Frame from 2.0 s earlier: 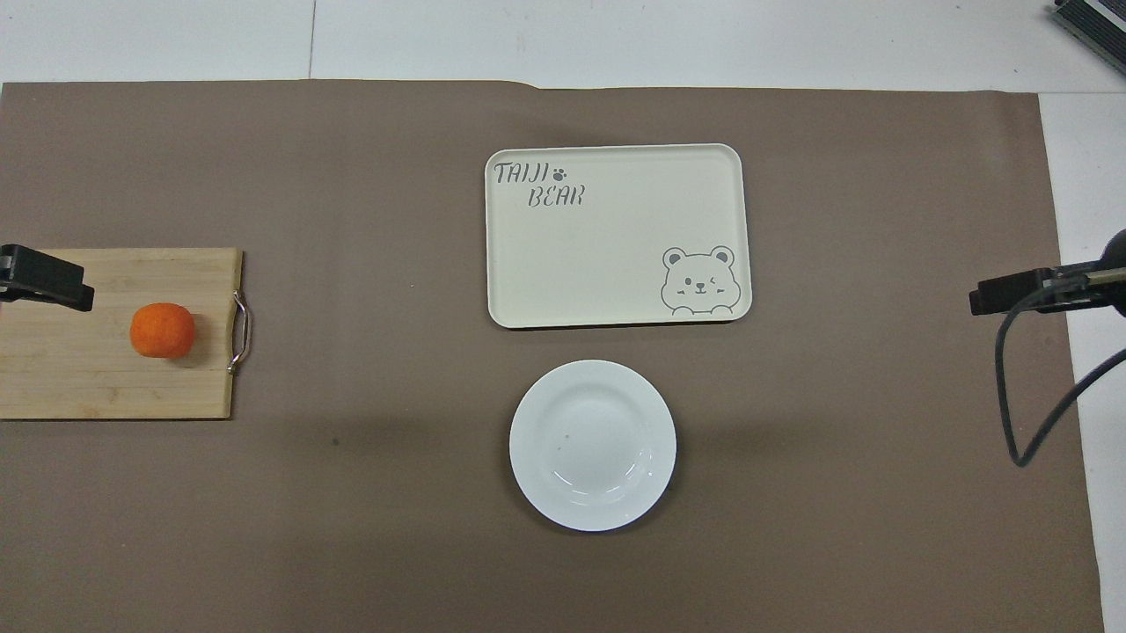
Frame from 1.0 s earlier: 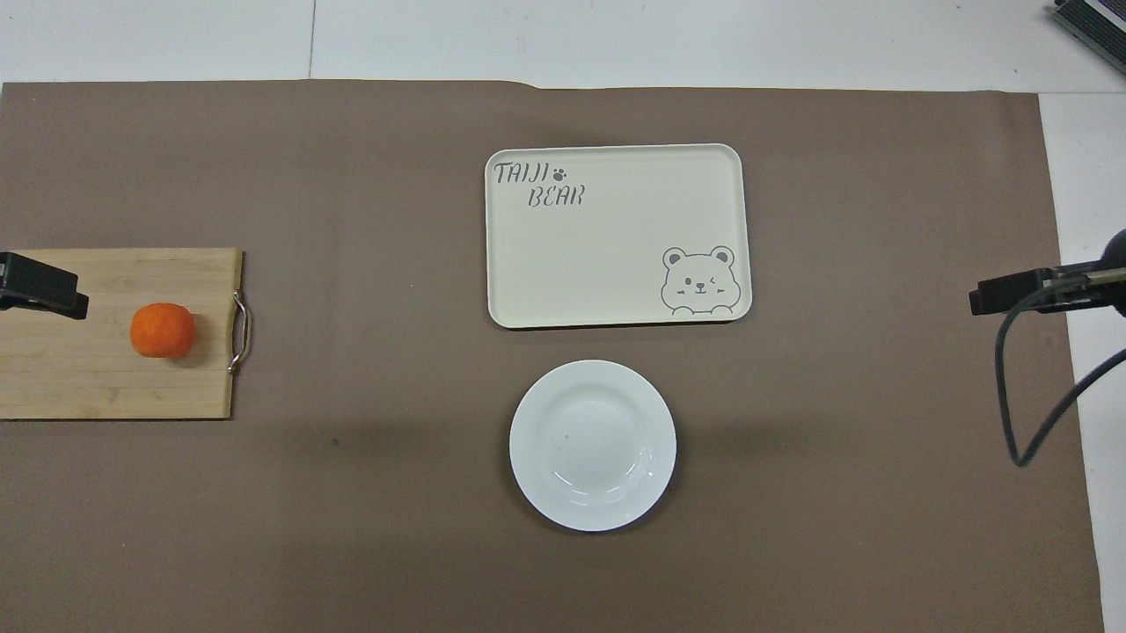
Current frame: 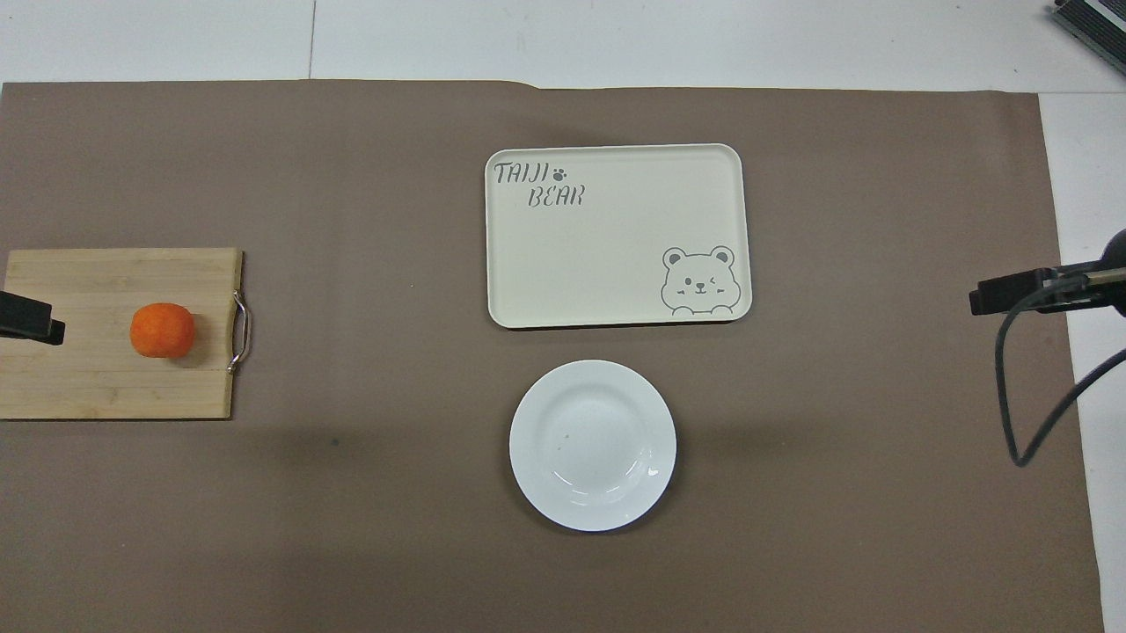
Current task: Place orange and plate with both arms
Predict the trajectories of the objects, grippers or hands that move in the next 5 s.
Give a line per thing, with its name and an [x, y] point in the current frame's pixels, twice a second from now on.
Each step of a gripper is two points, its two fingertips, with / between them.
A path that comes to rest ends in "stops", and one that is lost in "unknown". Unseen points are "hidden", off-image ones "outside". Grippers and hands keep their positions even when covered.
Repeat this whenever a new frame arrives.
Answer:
orange: [162, 331] [162, 331] [162, 331] [162, 331] [162, 331] [157, 323] [134, 310] [99, 301] [87, 298] [196, 305] [360, 344]
robot's left gripper: [48, 333]/outside [51, 341]/outside [115, 332]/[40, 332] [167, 310]/[100, 315] [193, 321]/[130, 330] [189, 320]/[140, 329] [172, 304]/[118, 314] [140, 300]/[76, 306] [127, 301]/[52, 301] [237, 305]/[165, 306] [397, 334]/[330, 340]

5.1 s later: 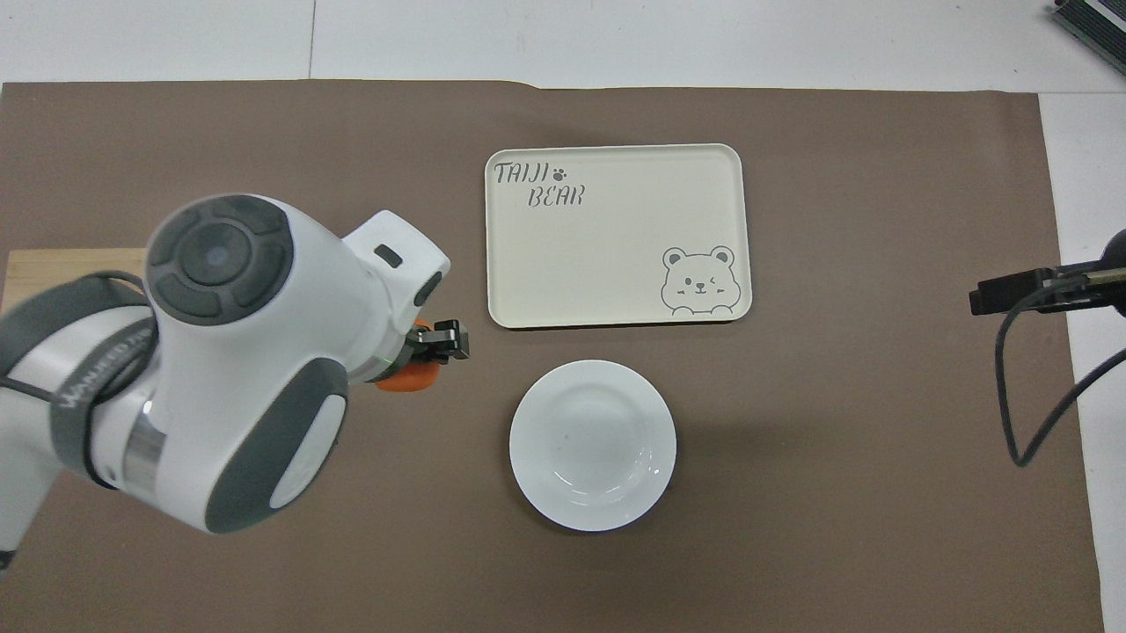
orange: [403, 357] hidden hidden hidden [600, 457] stops
robot's left gripper: [440, 352]/[375, 359] [557, 411]/[500, 420] [617, 444]/[567, 453] [617, 422]/[553, 437] [539, 364]/[467, 380] [374, 321]/[294, 329] [245, 296]/[164, 300] [143, 301]/[52, 300] stops
robot's right gripper: [1072, 291]/[977, 299] [1072, 291]/[977, 299] [1072, 291]/[977, 299] [1072, 291]/[977, 299] [1072, 291]/[977, 299] [1071, 292]/[976, 300] [985, 295]/[899, 308] [835, 338]/[771, 342] [750, 378]/[700, 378] [701, 397]/[658, 398] [672, 410]/[637, 408]

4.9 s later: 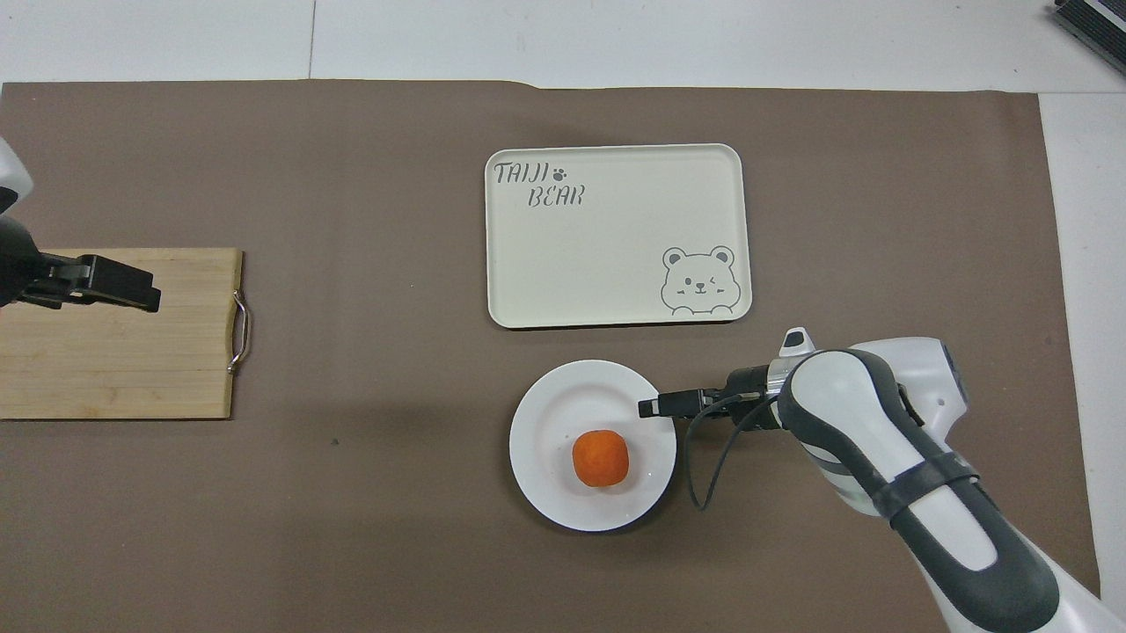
orange: [600, 457] [600, 457] [597, 455] [578, 440] [563, 404] [577, 353] [615, 275] [612, 220] [578, 203] [579, 249] [574, 246]
white round plate: [593, 445] [593, 445] [592, 445] [585, 441] [581, 424] [582, 360] [584, 272] [593, 225] [602, 227] [610, 230] [608, 234]
robot's right gripper: [678, 407]/[642, 407] [665, 425]/[630, 423] [655, 433]/[635, 434] [643, 432]/[642, 432] [637, 421]/[636, 421] [643, 358]/[642, 358] [646, 272]/[645, 271] [653, 236]/[652, 234] [661, 234]/[660, 233] stops

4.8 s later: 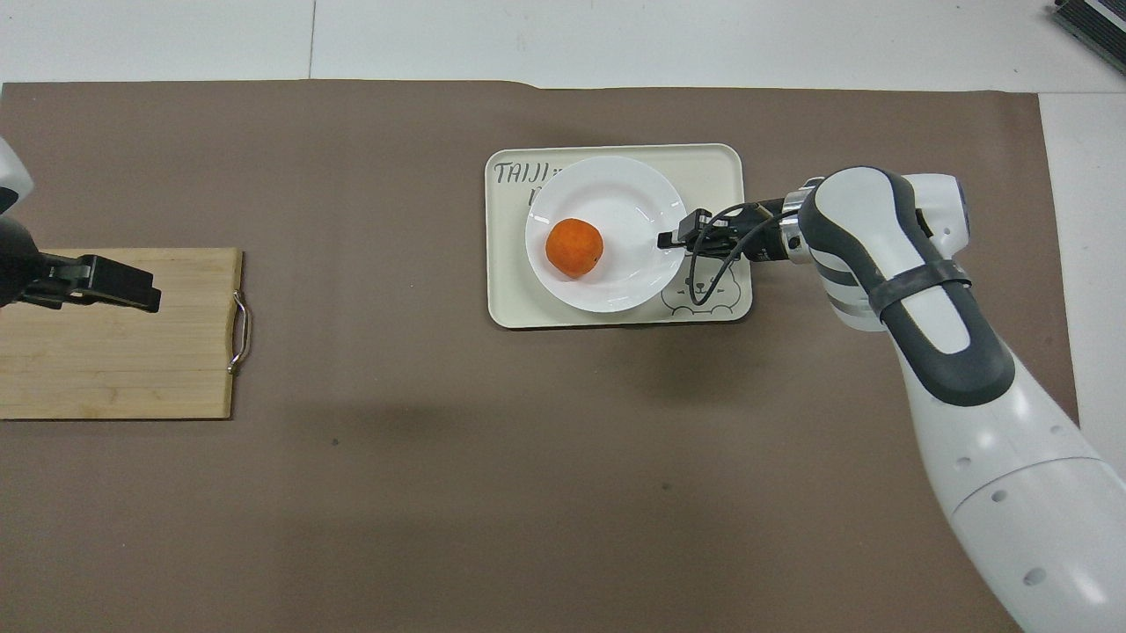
robot's right gripper: [663, 241]/[661, 240] [665, 244]/[661, 242] [692, 248]/[662, 232] [756, 223]/[712, 217] [855, 207]/[792, 213] [964, 231]/[889, 243] [1039, 270]/[947, 275] [1049, 274]/[954, 276] [1079, 289]/[985, 291] [1090, 310]/[998, 310] [1090, 294]/[994, 295]

